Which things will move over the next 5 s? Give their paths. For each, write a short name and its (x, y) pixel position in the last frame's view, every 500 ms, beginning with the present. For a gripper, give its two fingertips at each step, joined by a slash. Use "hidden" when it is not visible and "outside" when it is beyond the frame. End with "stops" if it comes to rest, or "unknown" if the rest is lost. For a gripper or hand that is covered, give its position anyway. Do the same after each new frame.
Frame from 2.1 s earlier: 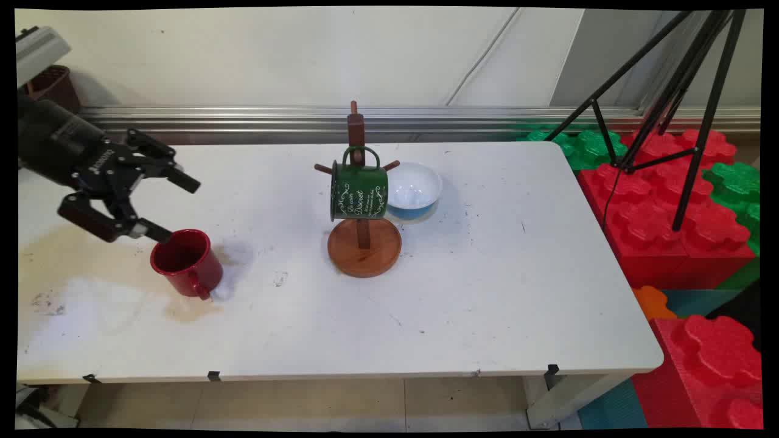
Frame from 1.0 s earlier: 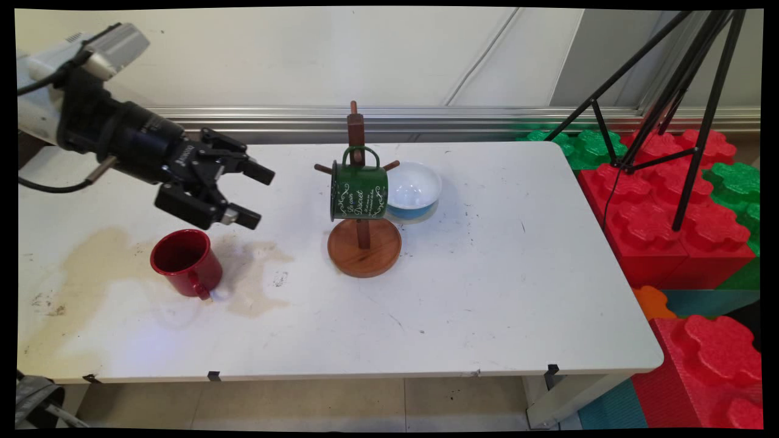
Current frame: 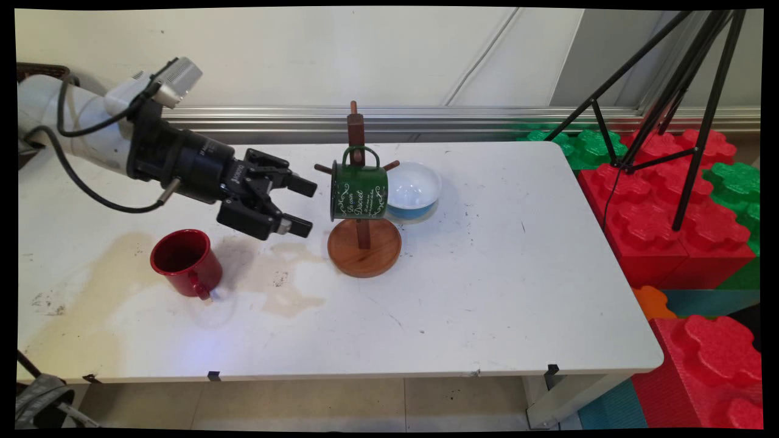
green mug with white lettering: (360, 190) (360, 190) (360, 190) (360, 190) (360, 190) (363, 191) (366, 192) (366, 188) (362, 189) (349, 201) (320, 210)
black robot gripper: (314, 191)/(308, 231) (329, 194)/(323, 232) (338, 192)/(334, 229) (342, 191)/(340, 227) (349, 199)/(347, 218) (351, 203)/(350, 211) (350, 201)/(349, 208) (348, 196)/(347, 203) (342, 197)/(341, 204) (326, 211)/(323, 219) (292, 221)/(289, 229)

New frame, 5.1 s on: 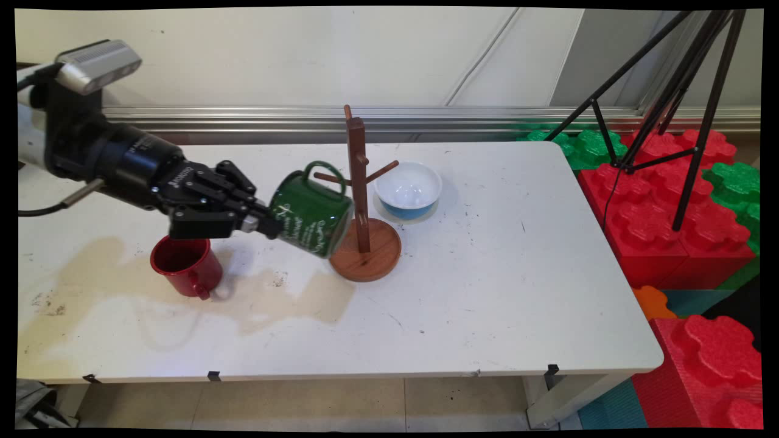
green mug with white lettering: (312, 213) (273, 209) (243, 186) (226, 164) (217, 164) (208, 163) (202, 170) (204, 181) (208, 190) (210, 197) (212, 205)
black robot gripper: (282, 224)/(279, 231) (243, 219)/(238, 226) (214, 196)/(210, 202) (199, 173)/(196, 179) (192, 170)/(188, 176) (185, 168)/(181, 173) (181, 175)/(177, 180) (184, 186)/(181, 191) (189, 190)/(183, 203) (192, 189)/(182, 216) (194, 188)/(180, 229)

